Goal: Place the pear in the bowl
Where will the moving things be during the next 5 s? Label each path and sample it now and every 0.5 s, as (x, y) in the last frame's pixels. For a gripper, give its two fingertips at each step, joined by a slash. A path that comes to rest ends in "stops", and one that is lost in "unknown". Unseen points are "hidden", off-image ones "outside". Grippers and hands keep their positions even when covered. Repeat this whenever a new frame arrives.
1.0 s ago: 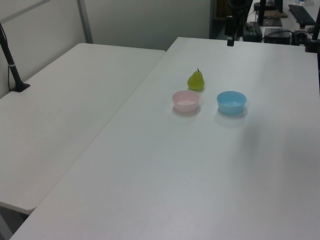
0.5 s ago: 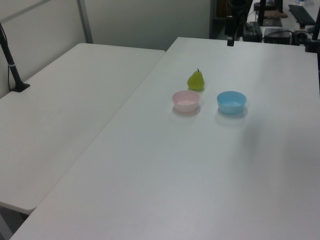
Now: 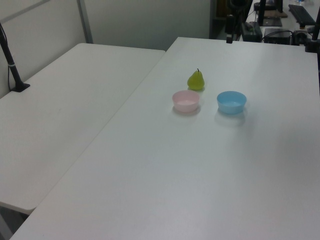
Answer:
green pear: (196, 82) (196, 82) (196, 82) (196, 82) (196, 81) (195, 78) (194, 65) (202, 47) (197, 64) (190, 82) (186, 92)
gripper: (237, 34)/(230, 43) (221, 44)/(213, 53) (204, 64)/(196, 73) (201, 72)/(193, 81) (200, 76)/(193, 86) (199, 79)/(194, 87) (197, 65)/(191, 73) (207, 46)/(200, 53) (202, 63)/(195, 70) (195, 82)/(187, 90) (191, 91)/(183, 99)

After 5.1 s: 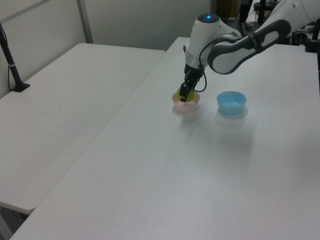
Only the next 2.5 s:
green pear: (186, 93) (189, 98) stops
gripper: (190, 92)/(183, 101) (190, 93)/(183, 102) (190, 81)/(181, 93) (208, 57)/(198, 69) (229, 47)/(217, 56) (236, 45)/(226, 54)

